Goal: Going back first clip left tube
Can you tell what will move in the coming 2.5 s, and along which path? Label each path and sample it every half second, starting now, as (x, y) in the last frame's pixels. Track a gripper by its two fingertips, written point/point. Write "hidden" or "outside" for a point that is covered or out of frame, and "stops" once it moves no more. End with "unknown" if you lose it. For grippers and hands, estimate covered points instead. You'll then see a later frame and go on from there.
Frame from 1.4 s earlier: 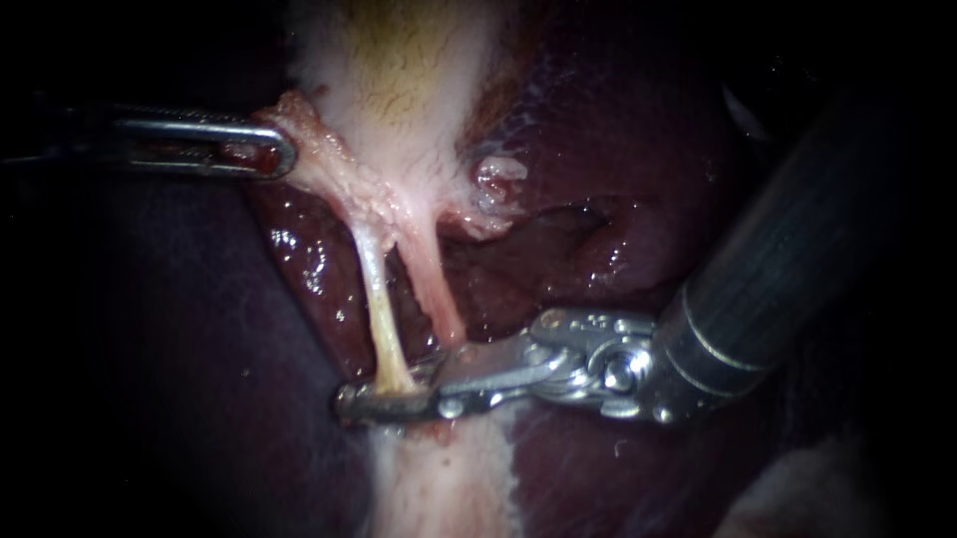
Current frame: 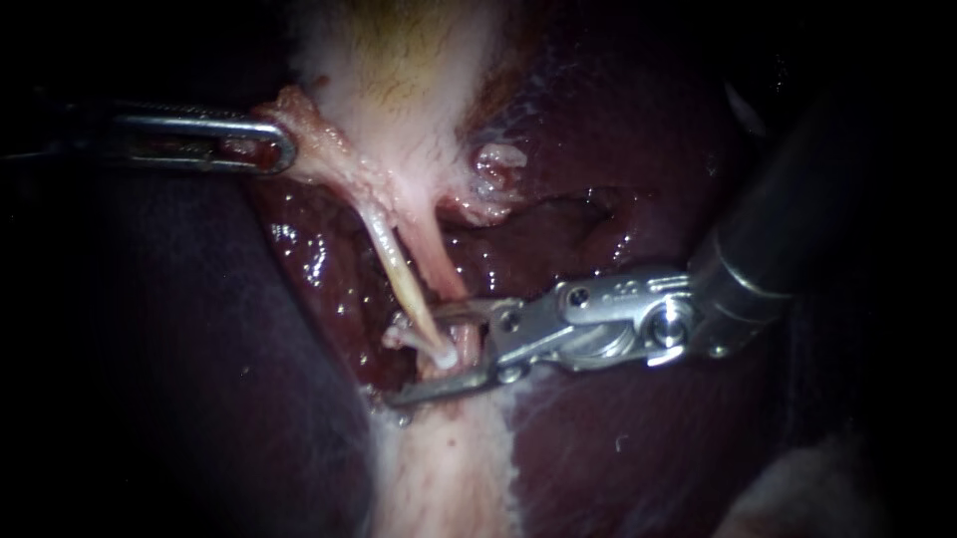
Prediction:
pale yellow tube: (404, 288) (386, 285) (387, 282) (387, 282) (397, 286) (423, 294)
gallbladder with pink tissue flap: (396, 105) (396, 105) (396, 105) (396, 105) (403, 106) (421, 110)
left gripper: (293, 142)/(292, 155) (293, 143)/(292, 157) (293, 145)/(292, 158) (294, 146)/(293, 159) (311, 153)/(310, 167) (353, 170)/(351, 183)
right gripper: (404, 317)/(389, 399) (440, 309)/(425, 396) (492, 296)/(492, 380) (535, 280)/(538, 370) (562, 271)/(567, 365) (566, 272)/(570, 366)

